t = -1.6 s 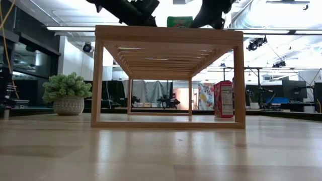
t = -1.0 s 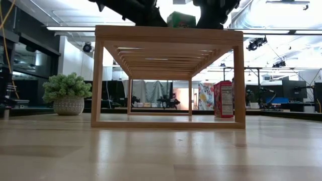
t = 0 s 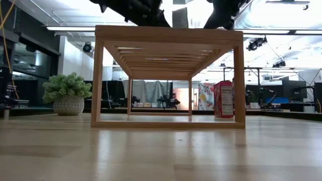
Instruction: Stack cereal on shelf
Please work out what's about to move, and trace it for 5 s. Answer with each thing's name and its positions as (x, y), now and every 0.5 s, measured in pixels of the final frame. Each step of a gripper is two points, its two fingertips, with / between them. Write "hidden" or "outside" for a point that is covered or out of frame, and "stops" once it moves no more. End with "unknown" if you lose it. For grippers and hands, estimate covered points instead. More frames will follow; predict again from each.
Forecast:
green box with grey end: (180, 25) (185, 26) (191, 26) (191, 27) stops
robot's left gripper: (176, 38)/(176, 38) (180, 46)/(180, 46) (185, 42)/(185, 42) (185, 40)/(185, 40) (185, 41)/(185, 41) (184, 42)/(184, 42) (162, 44)/(162, 44) (124, 25)/(124, 25) (117, 21)/(117, 21) stops
robot's right gripper: (204, 31)/(204, 31) (197, 38)/(197, 38) (199, 38)/(199, 38) (200, 38)/(200, 38) (200, 39)/(200, 39) (201, 40)/(201, 40) (212, 45)/(212, 45) (242, 42)/(242, 42) (262, 39)/(264, 40) outside outside

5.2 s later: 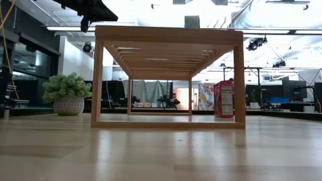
robot's right gripper: outside outside outside outside outside outside outside outside (184, 5)/(191, 10) (182, 8)/(189, 12) (179, 15)/(187, 19)

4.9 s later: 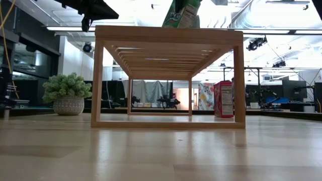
green box with nutrition label: (180, 18) (179, 21) (178, 24) (170, 26) stops
robot's left gripper: (119, 17)/(119, 17) (119, 17)/(119, 17) (119, 17)/(119, 17) (119, 17)/(119, 17) (119, 17)/(119, 17) (124, 14)/(124, 14) (150, 33)/(150, 33) (162, 39)/(162, 39) (164, 41)/(164, 41) (159, 39)/(159, 39) (164, 37)/(164, 37)
robot's right gripper: (179, 13)/(187, 17) (178, 18)/(186, 21) (175, 19)/(188, 24) (171, 11)/(184, 17) (172, 7)/(184, 13) (206, 4)/(207, 5) (224, 31)/(225, 31) (205, 41)/(205, 41) (200, 45)/(200, 45) (202, 45)/(202, 45) (202, 42)/(202, 42)

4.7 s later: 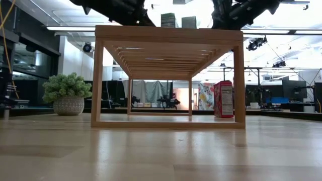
red cereal box: (223, 99) (223, 99) (223, 99) (223, 99) (223, 99) (223, 99) (223, 99) (223, 99) (232, 92) (239, 74) (233, 21)
robot's left gripper: (162, 36)/(162, 36) (163, 38)/(163, 38) (162, 38)/(162, 38) (162, 39)/(162, 39) (162, 39)/(162, 39) (143, 28)/(143, 28) (134, 17)/(134, 17) stops
robot's right gripper: (202, 43)/(202, 43) (199, 36)/(199, 36) (203, 39)/(203, 39) (198, 41)/(198, 41) (198, 44)/(198, 44) (225, 51)/(225, 51) (221, 61)/(234, 66) (213, 81)/(229, 85) (217, 90)/(230, 92) (238, 65)/(242, 66) outside

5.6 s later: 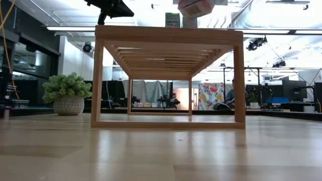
red cereal box: (197, 3) (205, 11) (203, 13) (200, 14) stops
robot's left gripper: (134, 14)/(134, 14) (135, 13)/(135, 13) (136, 12)/(136, 12) (136, 12)/(136, 12) (136, 12)/(136, 12) outside outside outside outside outside outside
robot's right gripper: outside (197, 9)/(203, 12) (199, 18)/(205, 21) (196, 16)/(207, 20) outside/(202, 6) outside/(208, 1) (258, 21)/(269, 26) (261, 19)/(270, 29) (258, 22)/(267, 30) (256, 24)/(266, 32) (256, 24)/(266, 32)

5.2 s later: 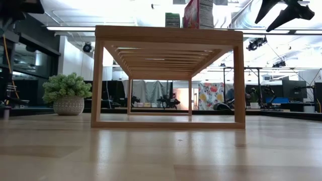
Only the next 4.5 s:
pink cereal box: hidden (7, 115) (7, 115) (7, 115) (7, 115) (35, 113) (43, 113) stops
robot's left gripper: outside outside outside outside outside outside (26, 73)/(26, 73) (38, 84)/(38, 84) (18, 63)/(18, 63) (23, 73)/(23, 73)

